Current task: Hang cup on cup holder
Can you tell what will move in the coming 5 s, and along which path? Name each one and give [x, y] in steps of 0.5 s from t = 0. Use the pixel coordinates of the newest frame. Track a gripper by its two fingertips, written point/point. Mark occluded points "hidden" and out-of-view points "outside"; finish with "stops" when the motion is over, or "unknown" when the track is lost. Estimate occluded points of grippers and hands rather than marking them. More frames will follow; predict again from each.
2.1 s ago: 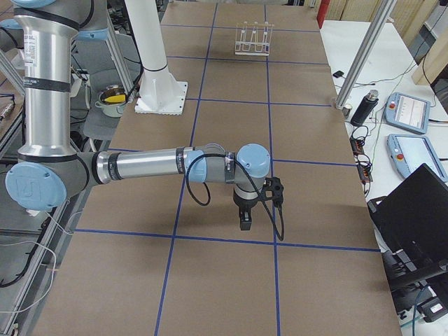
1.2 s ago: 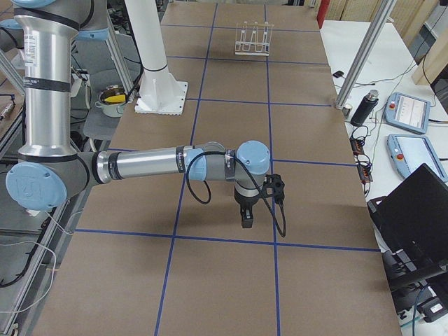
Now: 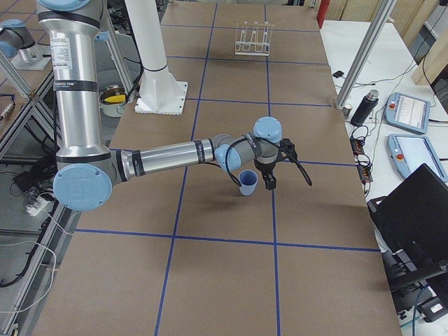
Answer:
light blue cup: [247, 183] [247, 183] [248, 178] [249, 163] [251, 149] [250, 124] [248, 92] [244, 64] [235, 60] [227, 56] [223, 50]
robot's left gripper: outside outside outside outside outside outside [261, 1]/[261, 2] [261, 6]/[260, 3] [256, 9]/[256, 2] [249, 17]/[248, 5] [240, 23]/[241, 7]
robot's right gripper: [259, 168]/[267, 187] [253, 171]/[260, 190] [249, 177]/[256, 195] [250, 185]/[252, 191] [254, 165]/[254, 166] [259, 118]/[259, 119] [258, 91]/[258, 92] [246, 73]/[246, 74] [238, 70]/[238, 71] [229, 65]/[229, 66] [224, 61]/[224, 62]

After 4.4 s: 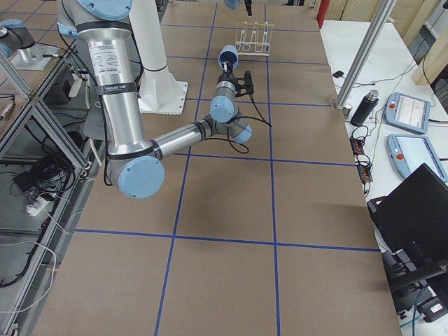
light blue cup: [228, 57] [224, 51] [219, 46] [216, 43] [213, 41] [212, 40] [211, 40] [211, 41] [214, 42] [217, 43] [226, 42]
robot's left gripper: [250, 16]/[250, 5] [243, 21]/[244, 6] [227, 31]/[229, 13] [216, 37]/[219, 18] [212, 40]/[215, 21] [210, 42]/[213, 24] [208, 44]/[210, 25] [207, 44]/[210, 26] [205, 44]/[207, 31] [206, 44]/[208, 31] [225, 46]/[226, 35]
robot's right gripper: [231, 66]/[231, 67] [225, 63]/[225, 63] [221, 56]/[221, 57] [217, 53]/[217, 54] [214, 51]/[214, 52] [213, 50]/[213, 51] [212, 50]/[212, 51] [211, 50]/[211, 51] [212, 47]/[212, 55] [218, 52]/[220, 69] [249, 79]/[253, 99]

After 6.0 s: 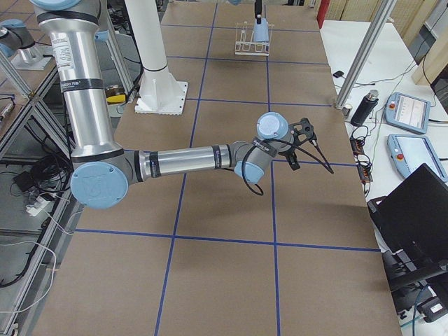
light blue cup: [260, 30] [267, 20] [266, 19] [265, 18] [266, 20] [269, 23] [270, 25] [269, 28] [267, 33] [266, 39] [266, 41]
robot's left gripper: [258, 27]/[258, 25] [264, 15]/[263, 15] [263, 6]/[261, 11] [264, 10]/[262, 15] [266, 13]/[264, 19] [269, 16]/[267, 22] [269, 18]/[268, 23] [268, 20]/[266, 25] [266, 26]/[264, 31] [267, 26]/[264, 33] [266, 17]/[263, 25]
robot's right gripper: [286, 144]/[295, 164] [284, 172]/[298, 189] [273, 198]/[285, 216] [261, 189]/[269, 208] [258, 189]/[266, 208] [258, 189]/[266, 209] [258, 187]/[266, 207] [258, 187]/[266, 207] stops

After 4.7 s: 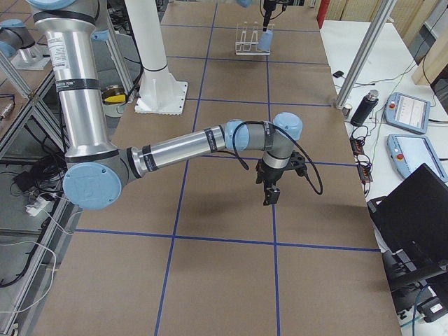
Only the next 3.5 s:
robot's left gripper: [267, 24]/[264, 31] [266, 12]/[263, 19] outside outside outside outside stops
robot's right gripper: [258, 184]/[266, 204] [258, 184]/[265, 204] [257, 183]/[264, 203] [258, 182]/[264, 203] [256, 197]/[260, 219] [248, 213]/[249, 238] stops

